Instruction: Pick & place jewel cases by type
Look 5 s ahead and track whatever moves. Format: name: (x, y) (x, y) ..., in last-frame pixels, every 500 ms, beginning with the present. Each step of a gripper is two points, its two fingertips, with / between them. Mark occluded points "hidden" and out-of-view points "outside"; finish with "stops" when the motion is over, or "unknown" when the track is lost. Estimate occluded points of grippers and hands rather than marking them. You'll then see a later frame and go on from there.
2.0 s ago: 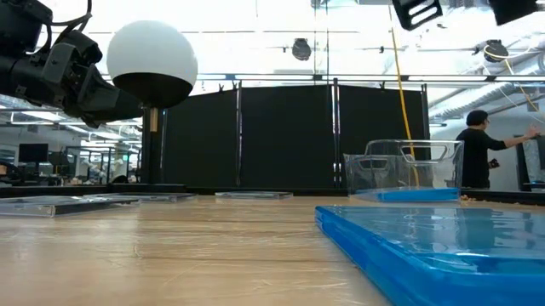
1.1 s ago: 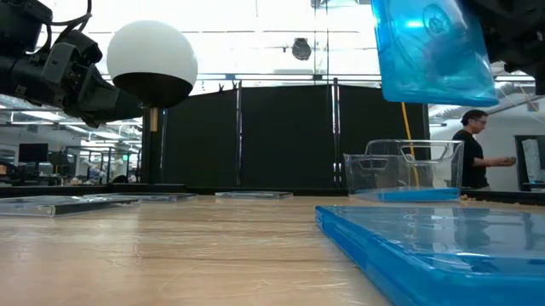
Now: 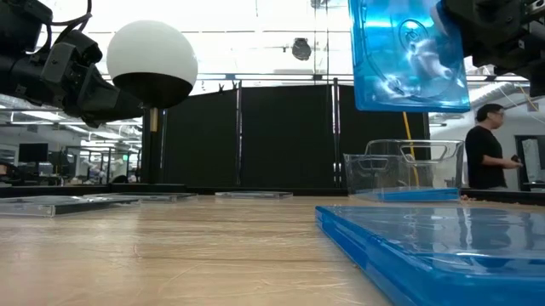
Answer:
blue translucent disc case: (409, 49) (361, 76) (363, 54) (375, 40) (394, 98) (400, 135) (400, 147) (400, 157) (404, 173) stops
right gripper: (435, 14)/(444, 7) (388, 53)/(392, 56) (387, 32)/(390, 35) (390, 19)/(394, 21) (394, 75)/(399, 76) (393, 110)/(398, 111) (390, 120)/(395, 121) (375, 108)/(389, 113) (357, 95)/(370, 102) (356, 135)/(367, 141) (358, 140)/(367, 145)

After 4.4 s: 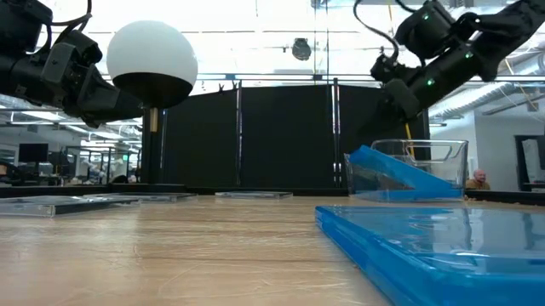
blue translucent disc case: (404, 173) (405, 173) (407, 174) (410, 174) (413, 173) (413, 173) (420, 172) (429, 170) (432, 170) stops
clear plastic bin: (407, 172) (409, 172) (412, 172) (415, 172) (418, 172) (418, 172) (428, 172) (439, 173) stops
blue translucent disc case: (410, 195) (412, 195) (414, 195) (416, 195) (418, 195) (418, 195) (426, 195) (436, 194) stops
right gripper: (356, 133)/(367, 140) (357, 139)/(367, 144) (359, 145)/(368, 148) (366, 142)/(376, 144) (379, 132)/(391, 134) (368, 145)/(380, 147) (381, 149)/(388, 151) (395, 146)/(401, 148) (397, 146)/(404, 147) (395, 146)/(402, 148) (393, 146)/(400, 149)

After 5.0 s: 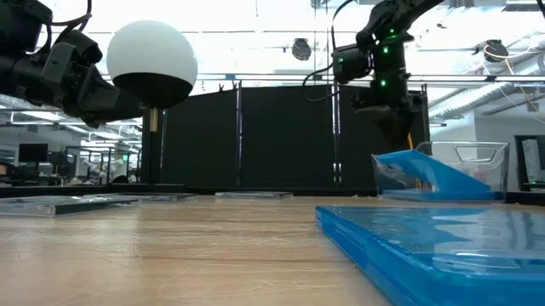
blue translucent disc case: (432, 173) (434, 172) (436, 171) (438, 169) (441, 166) (430, 156) (408, 147) (401, 156) (402, 160) (404, 164) (407, 170)
clear plastic bin: (442, 173) (444, 170) (445, 168) (445, 168) (443, 171) (435, 172) (426, 172) stops
blue translucent disc case: (440, 195) (439, 192) (438, 189) (437, 190) (435, 193) (428, 195) (418, 195) (420, 195) (421, 195) stops
right gripper: (393, 146)/(400, 149) (399, 147)/(405, 149) (405, 148)/(409, 150) (414, 147)/(419, 149) (427, 144)/(432, 147) (433, 134)/(437, 136) (427, 125)/(431, 128) (418, 128)/(422, 129) (406, 113)/(412, 115) (394, 98)/(401, 100) (393, 94)/(400, 97)

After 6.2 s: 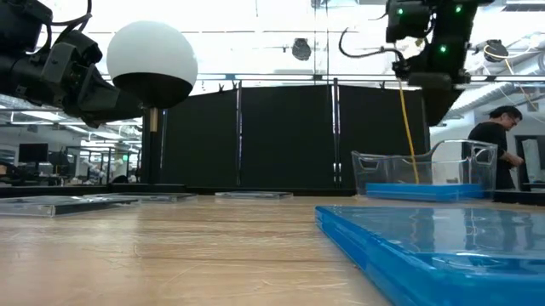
blue translucent disc case: (423, 189) (423, 189) (421, 178) (418, 169) (415, 176) (413, 184) (411, 190) (424, 190) stops
clear plastic bin: (425, 173) (425, 173) (423, 165) (420, 158) (417, 163) (414, 167) (411, 171) (424, 172) stops
blue translucent disc case: (424, 196) (424, 196) (419, 187) (414, 179) (413, 185) (412, 192) (411, 197) (424, 197) stops
left gripper: (155, 109)/(152, 104) (155, 109)/(152, 104) (155, 109)/(152, 104) (155, 109)/(152, 104) (155, 109)/(152, 104) (155, 109)/(152, 104) (155, 109)/(152, 104) (155, 109)/(152, 104) (155, 109)/(152, 104) (154, 106)/(151, 100) (150, 97)/(147, 83)
right gripper: (428, 124)/(435, 125) (418, 119)/(424, 119) (454, 137)/(459, 137) (460, 151)/(466, 150) (414, 154)/(420, 154) (367, 157)/(374, 158) (327, 162)/(334, 162) (340, 166)/(348, 167) (379, 111)/(389, 113) (410, 66)/(422, 70) outside

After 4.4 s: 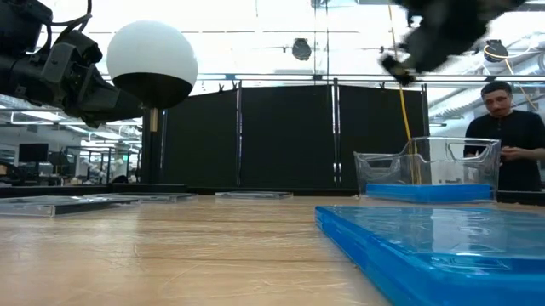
blue translucent disc case: (456, 251) (456, 251) (456, 251) (456, 251) (456, 251) (448, 252) (434, 249) (414, 224) (400, 221) stops
left gripper: (155, 109)/(152, 104) (150, 97)/(147, 84) (149, 96)/(145, 81) (180, 81)/(166, 76) (249, 156)/(236, 160) (276, 211)/(261, 213) (255, 223)/(234, 226) (186, 227)/(154, 234) (233, 196)/(211, 202) (269, 184)/(255, 190) (273, 197)/(261, 204)
right gripper: (410, 66)/(422, 70) outside outside outside outside outside outside (412, 194)/(422, 197) (455, 167)/(468, 173) (501, 216)/(518, 221) (484, 214)/(508, 221)

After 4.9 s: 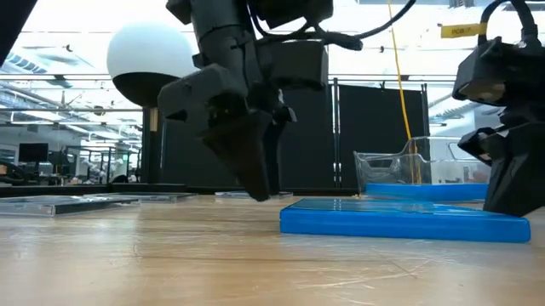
blue translucent disc case: (400, 221) (400, 221) (383, 217) (366, 210) (358, 185) (350, 161) (342, 139) (337, 139) (336, 137) stops
left gripper: (273, 194)/(261, 200) (270, 207)/(261, 215) (271, 210)/(263, 217) (272, 211)/(265, 218) (277, 211)/(270, 217) (282, 212)/(275, 217) (284, 210)/(277, 216) (278, 163)/(267, 171) (287, 98)/(283, 95) (297, 68)/(316, 45) (290, 69)/(313, 44)
right gripper: (486, 214)/(506, 219) (479, 214)/(515, 225) (451, 208)/(483, 221) (422, 200)/(449, 214) (398, 173)/(418, 183) (375, 147)/(388, 153) (354, 124)/(360, 126) (351, 121)/(358, 122) (349, 117)/(356, 119) (347, 114)/(354, 116) (346, 114)/(353, 116)

